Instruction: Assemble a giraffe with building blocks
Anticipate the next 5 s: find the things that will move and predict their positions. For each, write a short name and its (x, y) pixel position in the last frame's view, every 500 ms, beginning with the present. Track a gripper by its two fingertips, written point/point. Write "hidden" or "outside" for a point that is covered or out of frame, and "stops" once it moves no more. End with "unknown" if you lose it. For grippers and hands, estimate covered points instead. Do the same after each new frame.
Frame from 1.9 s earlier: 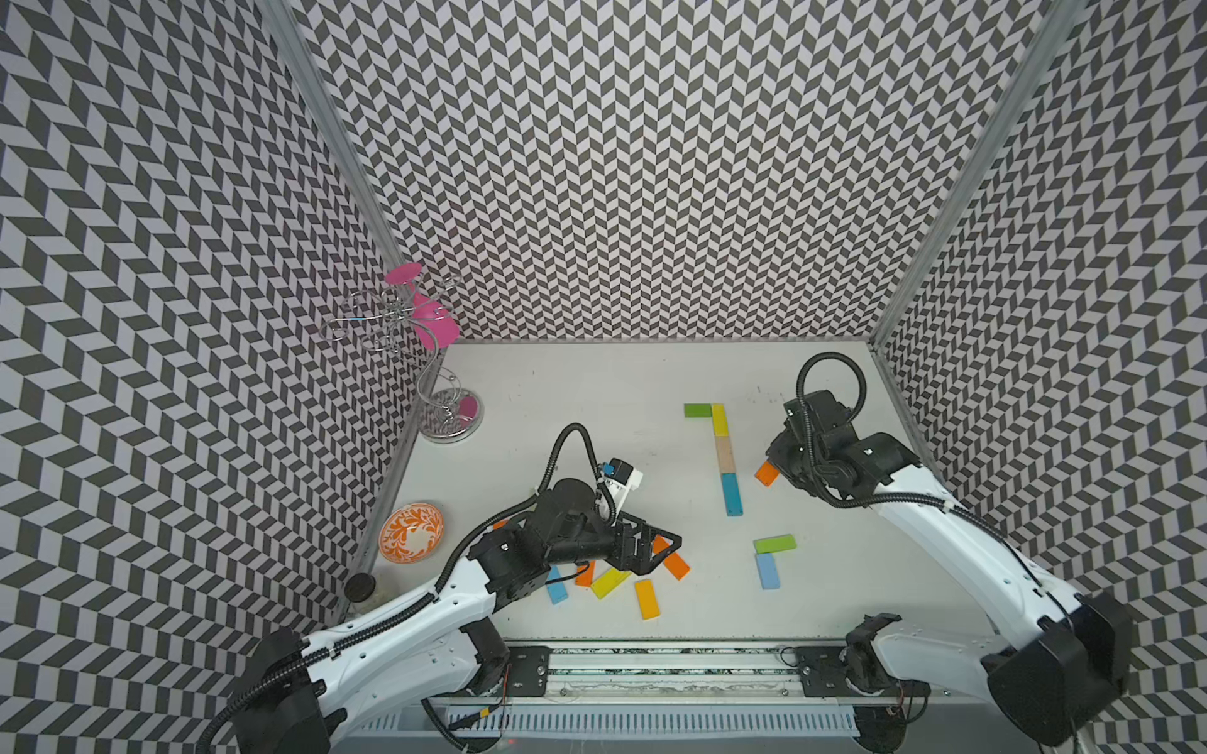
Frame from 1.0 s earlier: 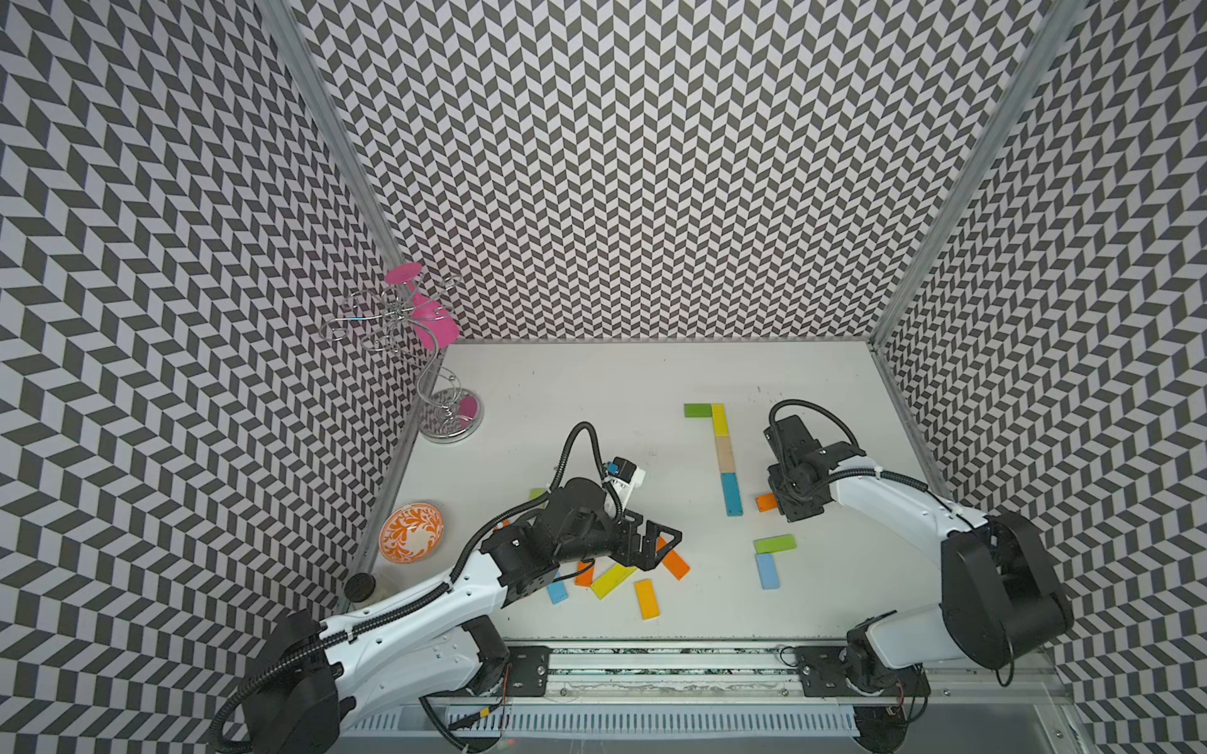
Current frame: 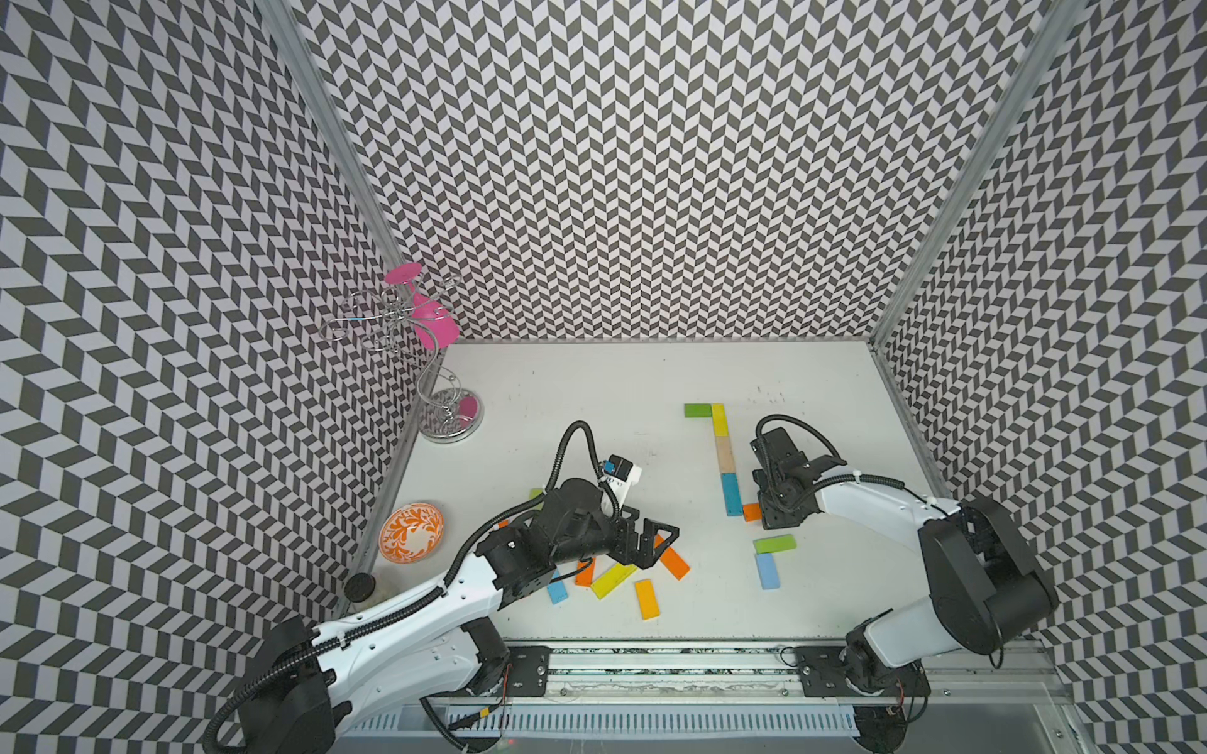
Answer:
left gripper: (679, 530)/(660, 554) (679, 529)/(660, 554) (677, 528)/(658, 553) (675, 528)/(658, 552) (673, 526)/(656, 550) (673, 526)/(656, 550) (672, 524)/(655, 550) (671, 524)/(654, 550) (653, 513)/(635, 547) (630, 499)/(611, 543) (618, 505)/(603, 549)
right gripper: (764, 500)/(768, 524) (760, 499)/(763, 524) (757, 498)/(761, 524) (754, 498)/(758, 524) (752, 498)/(756, 526) (752, 498)/(756, 526) (752, 498)/(756, 526) (752, 498)/(756, 526) (718, 507)/(724, 536) (675, 518)/(684, 548) (646, 540)/(662, 568)

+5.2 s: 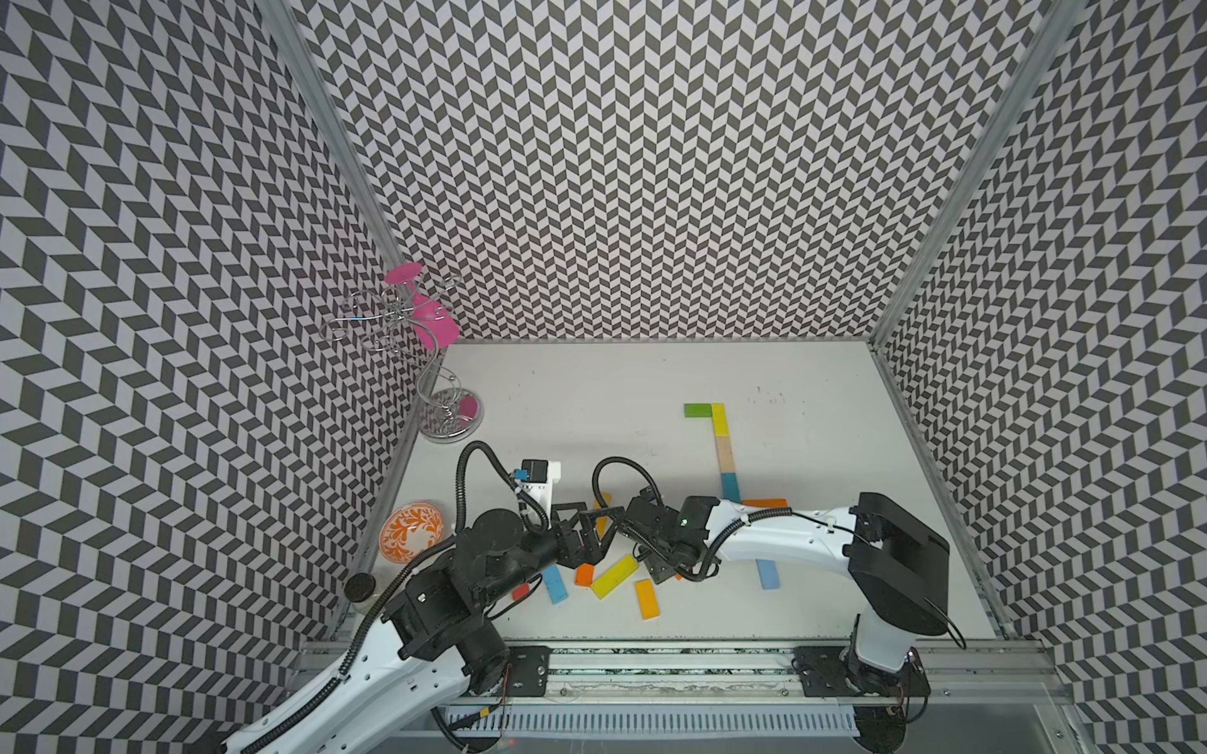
orange block: (670, 556) hidden (689, 524) (764, 474) (828, 489) (823, 510) (818, 505) (813, 501) stops
left gripper: (617, 513)/(603, 554) (615, 509)/(596, 554) (625, 508)/(605, 550) (670, 523)/(647, 557) (715, 549)/(690, 575) (714, 552)/(690, 578) (713, 548)/(687, 576) (710, 544)/(683, 574) stops
right gripper: (637, 552)/(658, 579) (636, 552)/(656, 577) (671, 518)/(690, 536) (757, 466)/(773, 486) (824, 477)/(834, 502) (821, 499)/(828, 521) (816, 494)/(822, 516) (809, 490)/(815, 513) stops

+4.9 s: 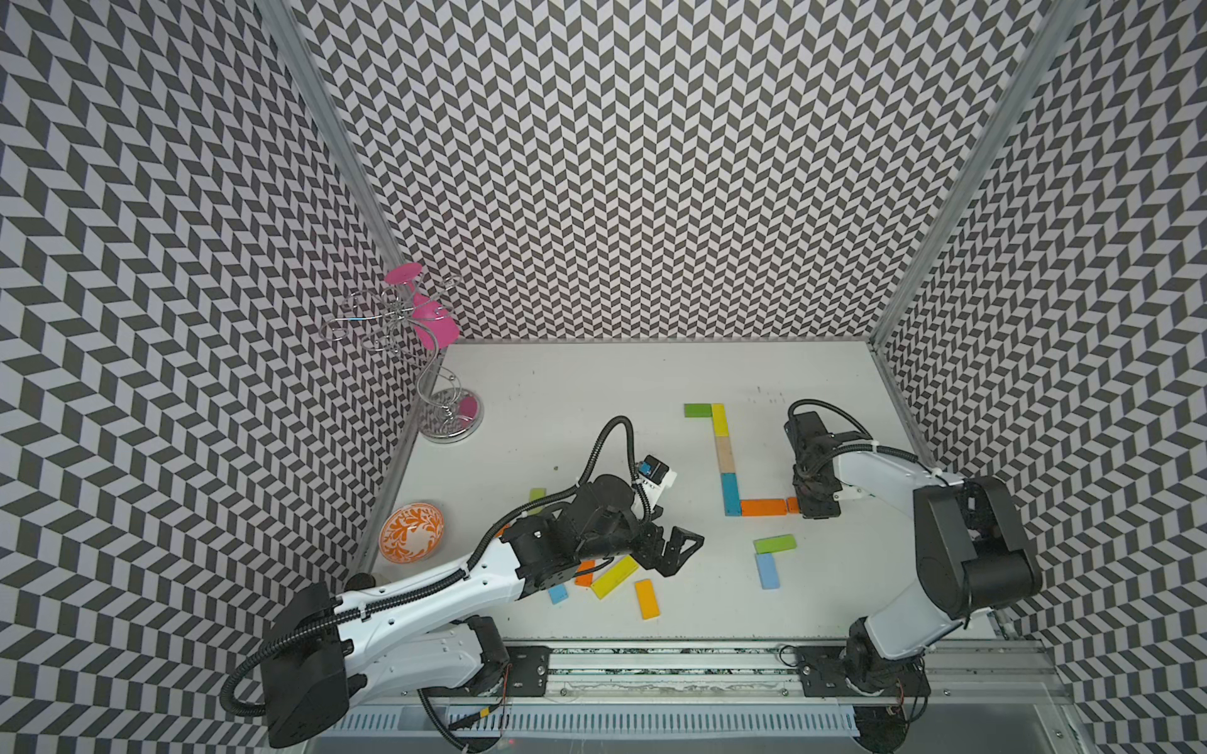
left gripper: (703, 539)/(679, 567) (703, 539)/(679, 567) (703, 539)/(679, 567) (708, 543)/(685, 573) (748, 566)/(732, 597) (795, 577)/(781, 596) (785, 582)/(759, 580) (769, 587)/(745, 579) (756, 567)/(731, 558) (756, 565)/(731, 556) (751, 557)/(726, 549)
right gripper: (803, 492)/(809, 516) (801, 492)/(807, 516) (800, 492)/(806, 518) (807, 484)/(816, 518) (836, 459)/(852, 500) (865, 464)/(884, 501) stops

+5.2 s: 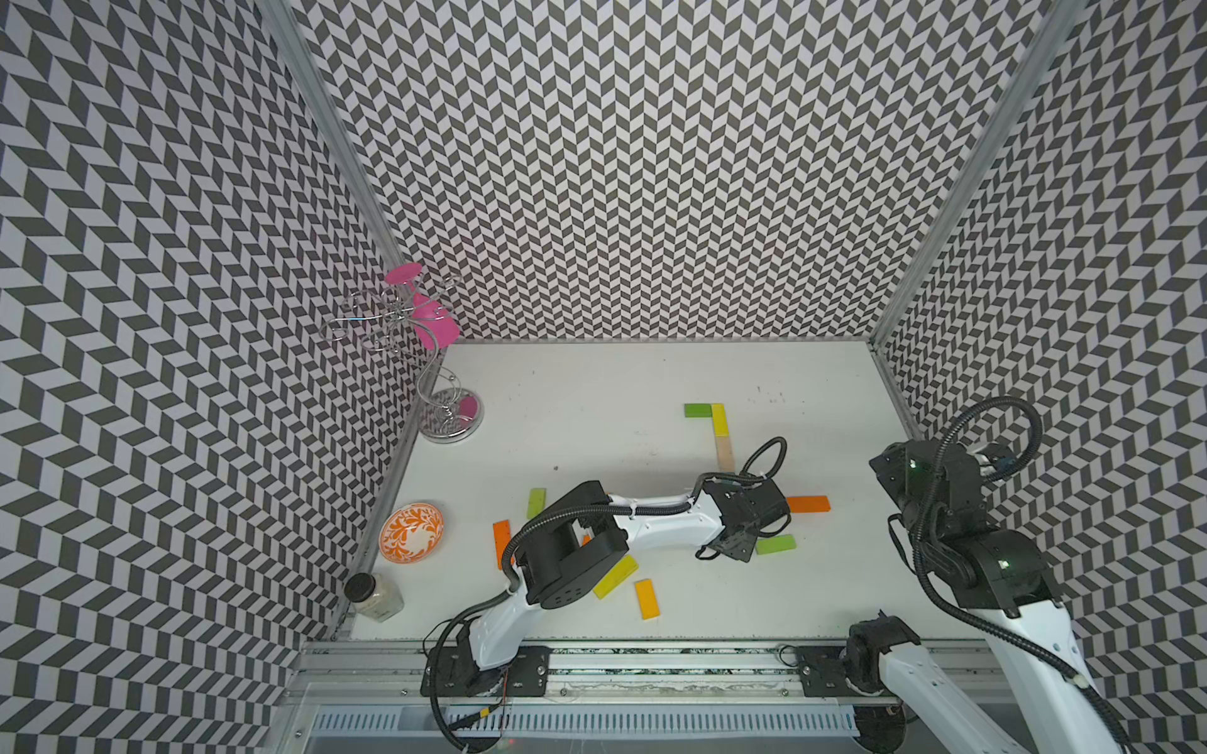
lime green block: (775, 543) (775, 543) (775, 543) (775, 543) (775, 543) (775, 543) (775, 543) (775, 543) (777, 546) (780, 551) (809, 528)
left gripper: (749, 552)/(724, 545) (749, 550)/(724, 542) (750, 548)/(723, 538) (756, 547)/(720, 535) (756, 523)/(735, 532) (710, 494)/(703, 527) (670, 490)/(663, 528) stops
right gripper: (871, 460)/(892, 498) (871, 460)/(892, 498) (871, 460)/(892, 497) (869, 460)/(890, 496) (862, 462)/(882, 498) (824, 495)/(847, 536) (787, 523)/(810, 566) (769, 525)/(790, 564) (770, 532)/(789, 564) (777, 539)/(793, 565) (801, 517)/(818, 541)

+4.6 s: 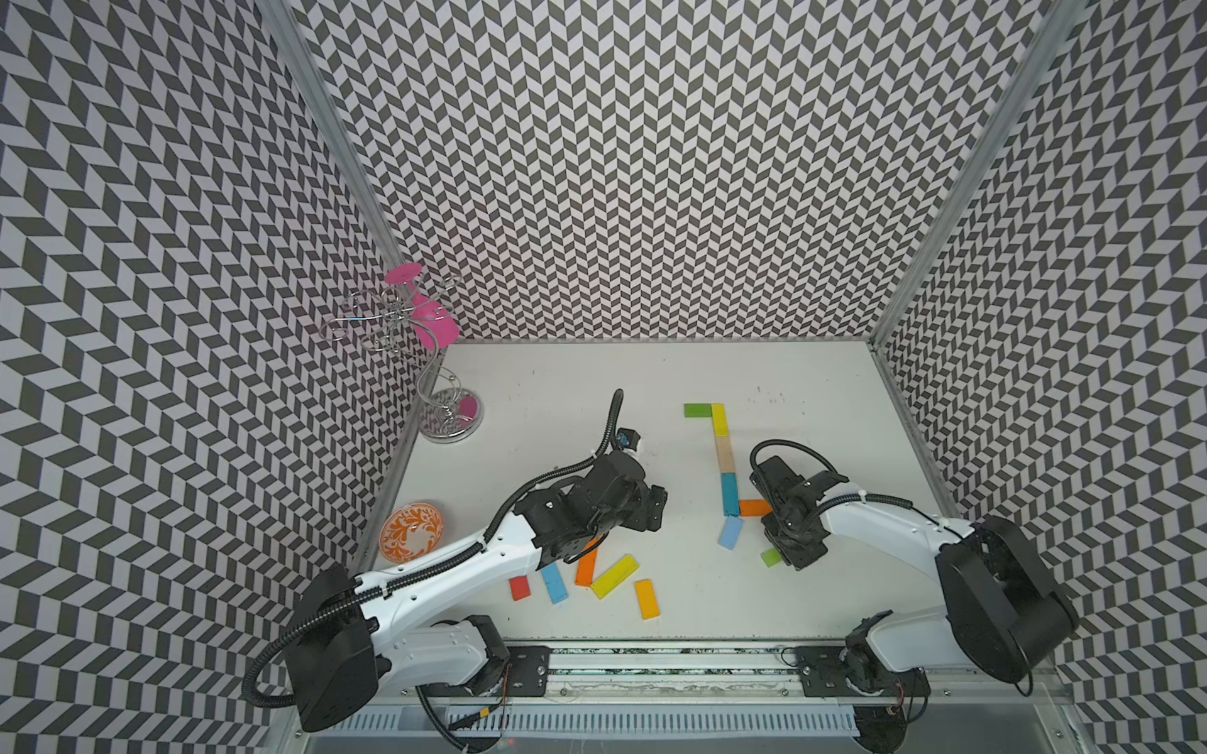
lime green block: (781, 552) (817, 522) (843, 467) hidden hidden hidden (841, 537) (849, 532) stops
right gripper: (779, 541)/(794, 565) (807, 511)/(824, 535) (820, 454)/(845, 473) (821, 451)/(832, 475) (824, 535)/(842, 560) (822, 536)/(840, 555) (820, 530)/(837, 543) stops

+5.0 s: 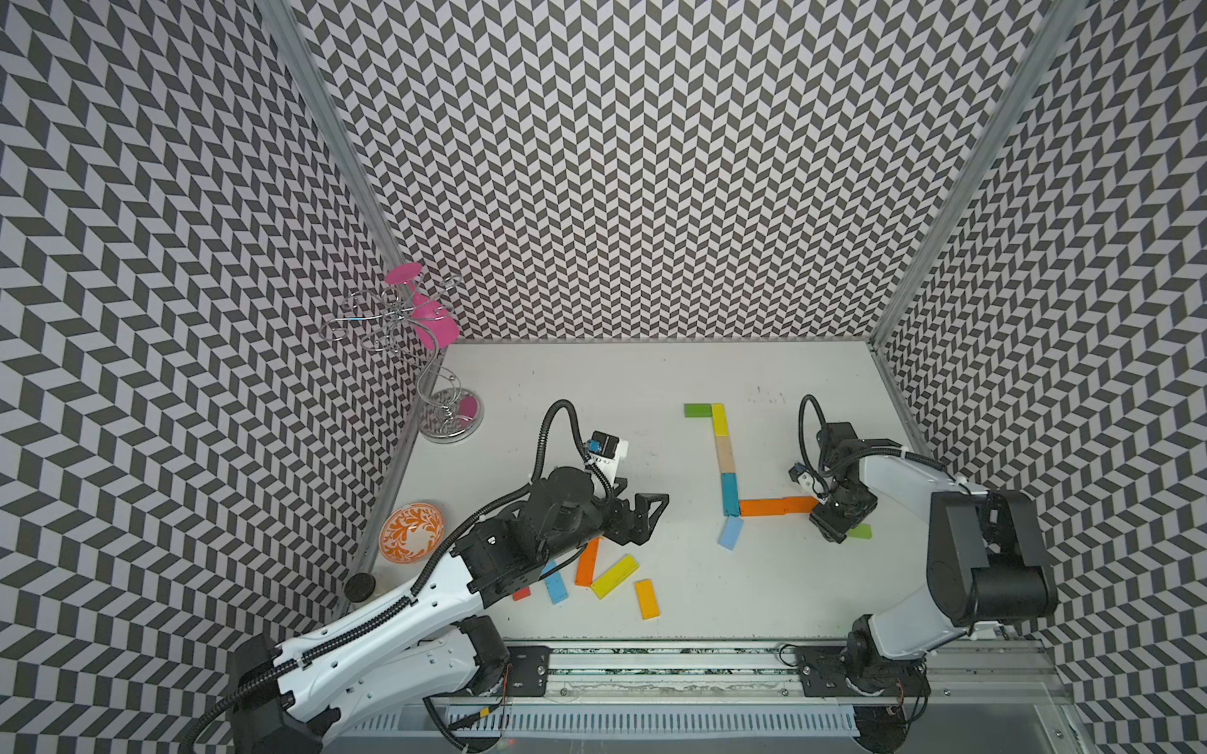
left gripper: (670, 496)/(649, 535) (666, 494)/(647, 535) (666, 492)/(645, 534) (666, 492)/(645, 533) (666, 492)/(645, 533) (665, 492)/(645, 533) (661, 488)/(643, 529) (639, 487)/(621, 524) (597, 493)/(577, 523) (556, 498)/(533, 522) (538, 502)/(512, 521)
right gripper: (818, 522)/(839, 543) (830, 541)/(853, 558) (827, 533)/(849, 551) (824, 527)/(847, 546) (823, 518)/(845, 533) (821, 513)/(845, 528) (816, 471)/(835, 490) (791, 440)/(800, 462) (749, 469)/(747, 490) (707, 499)/(694, 518) (684, 515)/(665, 534)

